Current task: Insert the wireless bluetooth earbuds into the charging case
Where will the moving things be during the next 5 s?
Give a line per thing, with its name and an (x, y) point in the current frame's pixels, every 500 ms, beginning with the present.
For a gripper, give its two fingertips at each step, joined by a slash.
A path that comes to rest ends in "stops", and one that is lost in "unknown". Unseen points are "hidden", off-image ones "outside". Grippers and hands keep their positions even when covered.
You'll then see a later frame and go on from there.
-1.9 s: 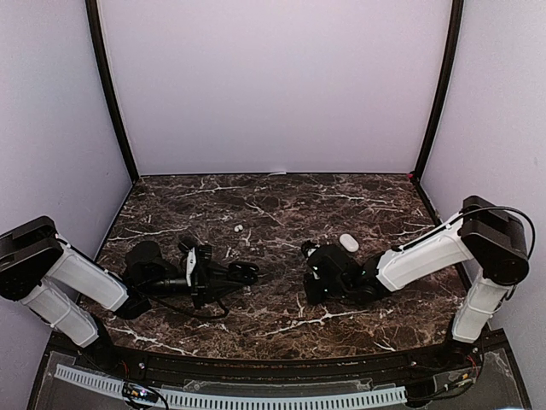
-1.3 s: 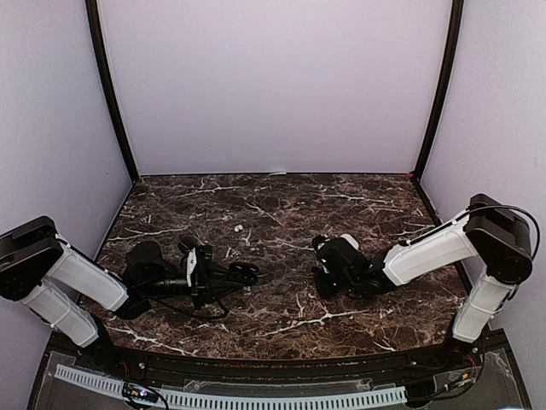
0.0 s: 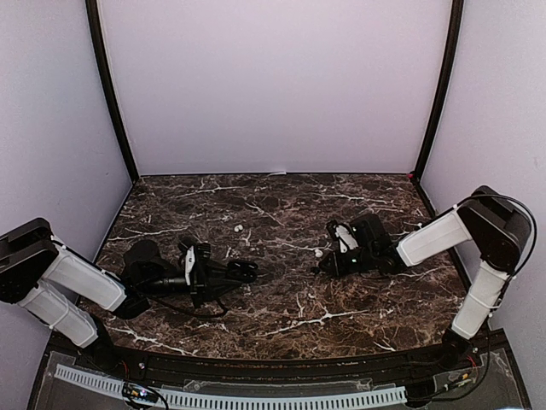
black charging case: (242, 271) (242, 271) (242, 271) (242, 271) (242, 271) (242, 271) (242, 271) (242, 271) (242, 271) (243, 275) (249, 284)
black earbud: (315, 270) (312, 272) (310, 273) (309, 274) (309, 274) (309, 274) (308, 275) (307, 275) (305, 274) (302, 274) (293, 300)
robot's left gripper: (239, 274)/(240, 282) (239, 274)/(240, 283) (239, 274)/(240, 283) (239, 274)/(240, 283) (239, 273)/(240, 282) (239, 274)/(240, 283) (239, 274)/(240, 283) (239, 274)/(240, 283) (239, 275)/(240, 283) (239, 277)/(240, 286) (244, 284)/(245, 292)
robot's right gripper: (320, 266)/(324, 265) (317, 267)/(321, 267) (315, 271)/(319, 270) (314, 271)/(317, 270) (316, 268)/(320, 269) (311, 269)/(316, 269) (307, 271)/(312, 270) (304, 273)/(308, 273) (304, 270)/(306, 270) (299, 266)/(301, 266) (303, 283)/(306, 284)

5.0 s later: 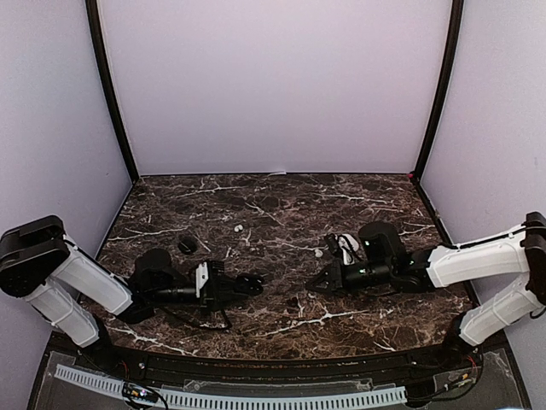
black charging case: (249, 284) (259, 291) (240, 264) (237, 260) (234, 256) stops
black earbud: (293, 302) (282, 290) (282, 290) (282, 290) (282, 290) (284, 290) (288, 287) (292, 285) (292, 284) hidden hidden
robot's left gripper: (246, 286)/(247, 295) (255, 293)/(256, 302) (237, 269)/(239, 276) (231, 260)/(233, 268) stops
robot's right gripper: (306, 286)/(309, 287) (316, 287)/(320, 289) (314, 284)/(329, 273) (287, 276)/(296, 270) (286, 298)/(298, 288) (286, 292)/(297, 284) (293, 286)/(302, 280) (307, 284)/(317, 277) (301, 286)/(311, 278) (283, 290)/(283, 289) (288, 289)/(288, 289)

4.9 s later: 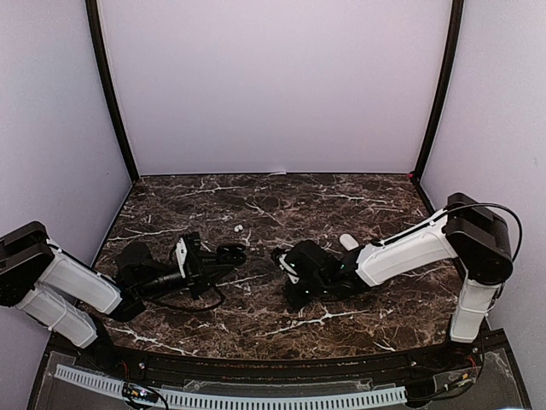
robot's right gripper: (287, 290)/(287, 290) (302, 280)/(302, 280) (307, 277)/(307, 277) (308, 274)/(311, 273) (309, 275)/(316, 268) (309, 294)/(312, 281) (302, 290)/(304, 279) (300, 284)/(301, 275) (300, 280)/(300, 274) (300, 274)/(300, 269) (300, 271)/(300, 270)

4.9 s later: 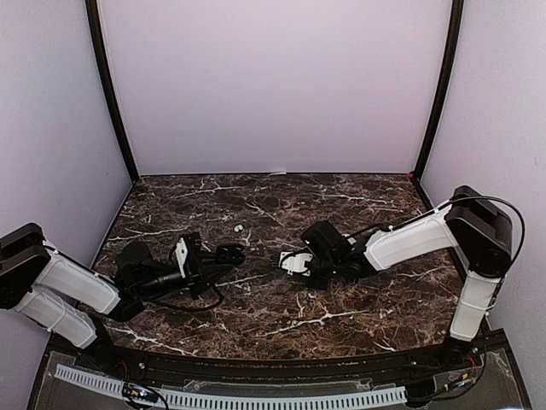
black charging case: (230, 254) (235, 262) (240, 271) (244, 278) (245, 282) (246, 283) (247, 286) (247, 286) (247, 287) stops
robot's left gripper: (227, 258)/(230, 265) (231, 265)/(233, 273) (237, 275)/(238, 283) (242, 283)/(242, 291) (243, 285)/(244, 293) (244, 288)/(244, 296) (244, 288)/(244, 296) (244, 288)/(244, 296) (244, 288)/(244, 297) (244, 290)/(244, 298) (245, 293)/(244, 302)
robot's right gripper: (299, 271)/(299, 270) (299, 263)/(299, 263) (279, 278)/(279, 278) (262, 283)/(262, 283) (258, 287)/(258, 287) (255, 290)/(255, 289) (263, 292)/(264, 281) (267, 283)/(268, 277) (258, 288)/(258, 288) (261, 287)/(261, 284) (257, 272)/(257, 272)

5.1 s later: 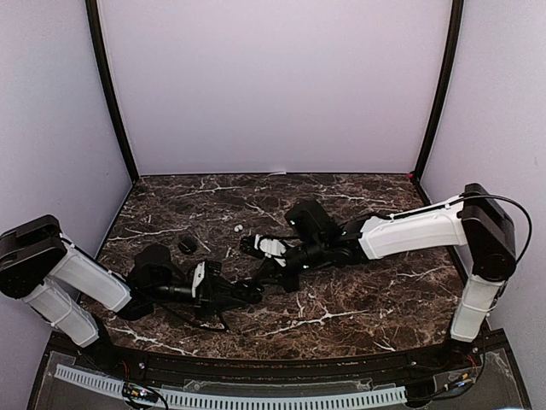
black charging case: (248, 291) (251, 292) (241, 269) (197, 247) (181, 263) (184, 277) stops
white charging case: hidden hidden (349, 243) (349, 243) (349, 243) (349, 243) (349, 243) (349, 241) (343, 235) (323, 233) (297, 253)
robot's left gripper: (245, 293)/(244, 302) (248, 290)/(248, 299) (238, 269)/(240, 275) (194, 250)/(199, 251) (178, 268)/(182, 266) (167, 276)/(183, 265) (160, 259)/(176, 251) (171, 262)/(183, 255) (173, 256)/(183, 250) (195, 265)/(203, 262) (229, 260)/(235, 260)
robot's right gripper: (254, 282)/(254, 282) (272, 290)/(272, 290) (319, 248)/(319, 248) (353, 229)/(353, 229) (359, 225)/(359, 225) (349, 236)/(360, 234) (344, 237)/(362, 235) (346, 247)/(358, 244) (344, 247)/(355, 243) (325, 241)/(335, 233) (298, 262)/(304, 250)

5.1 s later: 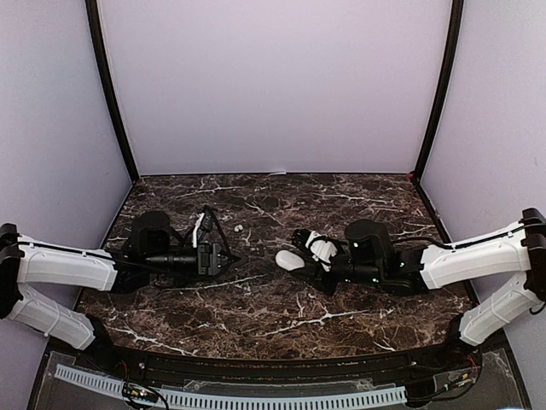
white charging case: (290, 261) (279, 272) (280, 270) (278, 272) (274, 277) (274, 272) (265, 257) (267, 240) (270, 247) (263, 249) (261, 254)
robot's left gripper: (239, 260)/(246, 260) (264, 263)/(269, 262) (269, 267)/(272, 266) (268, 268)/(270, 268) (264, 274)/(267, 281) (264, 271)/(268, 279) (255, 254)/(260, 260) (256, 238)/(260, 237) (259, 245)/(261, 243) (251, 248)/(254, 244) (249, 254)/(252, 249)
robot's right gripper: (292, 272)/(298, 259) (282, 282)/(288, 268) (282, 280)/(288, 266) (281, 283)/(292, 258) (287, 247)/(305, 243) (294, 263)/(308, 279) (305, 245)/(318, 257) (316, 248)/(330, 229) (280, 287)/(288, 259) (284, 270)/(296, 244) (290, 270)/(302, 242)

